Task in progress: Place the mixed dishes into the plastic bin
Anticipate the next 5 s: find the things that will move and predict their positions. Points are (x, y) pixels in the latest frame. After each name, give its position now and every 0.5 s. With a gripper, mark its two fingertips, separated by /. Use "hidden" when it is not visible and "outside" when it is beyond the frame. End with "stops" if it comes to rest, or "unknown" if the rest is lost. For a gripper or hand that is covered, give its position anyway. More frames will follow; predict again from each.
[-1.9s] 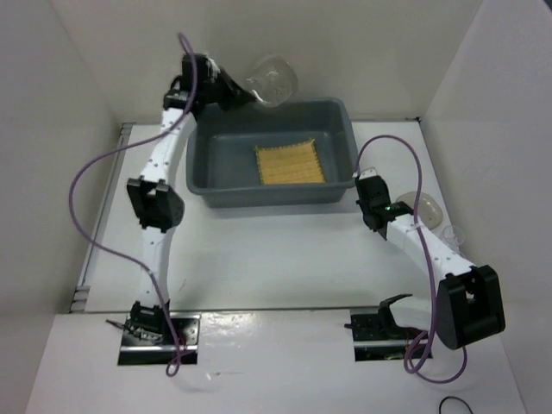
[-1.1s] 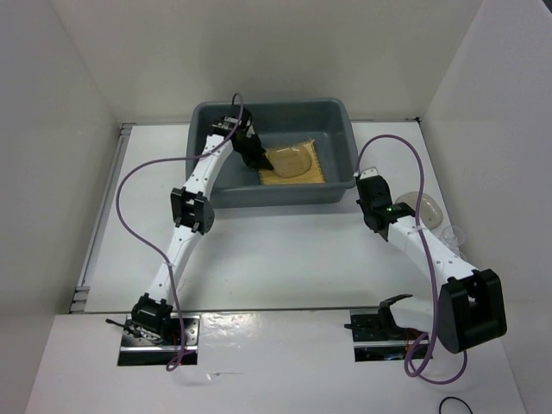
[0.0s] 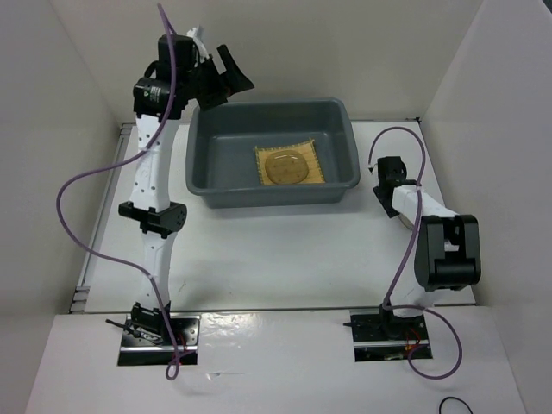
smoky tinted glass plate: (419, 210) (419, 210) (421, 210) (421, 211) (423, 211) hidden hidden (365, 126) (321, 146) (292, 160) (288, 165)
robot's left gripper: (229, 100)/(253, 86) (230, 123)/(256, 112) (230, 130)/(256, 120) (226, 131)/(253, 121) (224, 134)/(251, 124) (223, 135)/(250, 125) (228, 137)/(257, 127) (220, 136)/(249, 125) (184, 187)/(208, 168) (171, 189)/(192, 168) (168, 190)/(189, 168)
robot's right gripper: (399, 212)/(410, 205) (391, 215)/(404, 207) (395, 211)/(404, 205) (396, 215)/(405, 208) (399, 223)/(408, 215) (409, 219)/(409, 219) (401, 171)/(401, 171) (325, 144)/(325, 144) (315, 176)/(315, 176) (300, 170)/(300, 170) (280, 171)/(280, 171)

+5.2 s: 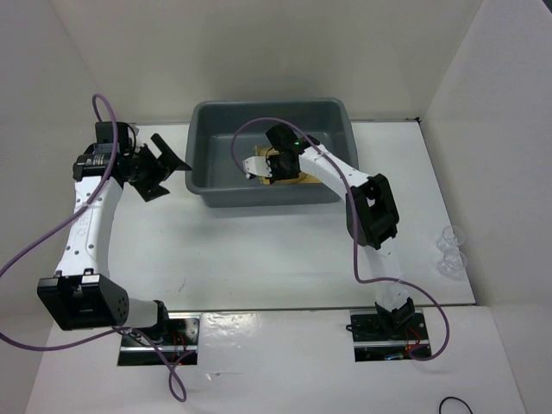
clear plastic cup: (451, 238) (451, 238) (451, 238) (451, 238) hidden hidden hidden (434, 143) hidden hidden hidden
robot's left gripper: (169, 190)/(190, 168) (169, 190)/(189, 168) (170, 189)/(190, 167) (172, 183)/(192, 161) (178, 182)/(197, 162) (179, 188)/(198, 168) (177, 198)/(197, 178) (178, 204)/(197, 184) (170, 187)/(192, 168) (169, 212)/(193, 195) (169, 216)/(192, 197)
robot's right gripper: (286, 174)/(286, 174) (295, 177)/(294, 172) (282, 138)/(285, 113) (397, 133)/(416, 126) (422, 219)/(442, 214) (433, 230)/(452, 226) (438, 233)/(438, 233) (390, 89)/(390, 89) (253, 143)/(253, 143) (240, 177)/(240, 177) (249, 173)/(249, 170)

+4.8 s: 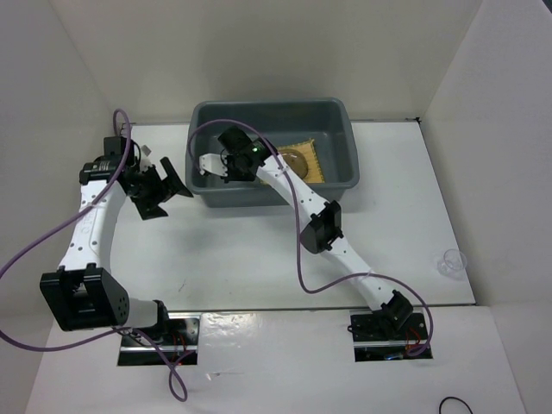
robot's left gripper: (168, 213)/(191, 195) (169, 221)/(192, 202) (169, 220)/(191, 200) (178, 221)/(198, 202) (180, 218)/(201, 200) (180, 216)/(201, 197) (181, 216)/(202, 198) (184, 218)/(204, 200) (185, 219)/(205, 201) (181, 211)/(202, 195) (170, 218)/(194, 204)
robot's right gripper: (244, 176)/(244, 175) (250, 173)/(250, 165) (267, 115)/(279, 96) (367, 188)/(384, 179) (410, 236)/(431, 229) (412, 258)/(433, 253) (422, 256)/(444, 253) (435, 265)/(455, 264) (449, 248)/(449, 248) (371, 100)/(371, 100) (242, 152)/(242, 152)

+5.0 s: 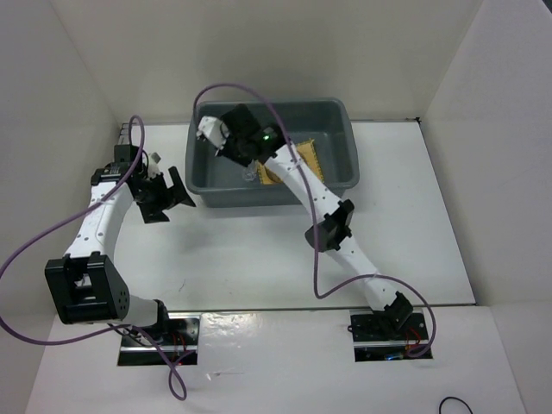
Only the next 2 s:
robot's left gripper: (169, 219)/(194, 205) (161, 223)/(188, 210) (159, 224)/(186, 212) (158, 223)/(185, 211) (156, 219)/(184, 207)
robot's right gripper: (238, 156)/(238, 156) (225, 174)/(225, 174) (227, 181)/(227, 178) (216, 161)/(220, 146) (288, 119)/(312, 98)

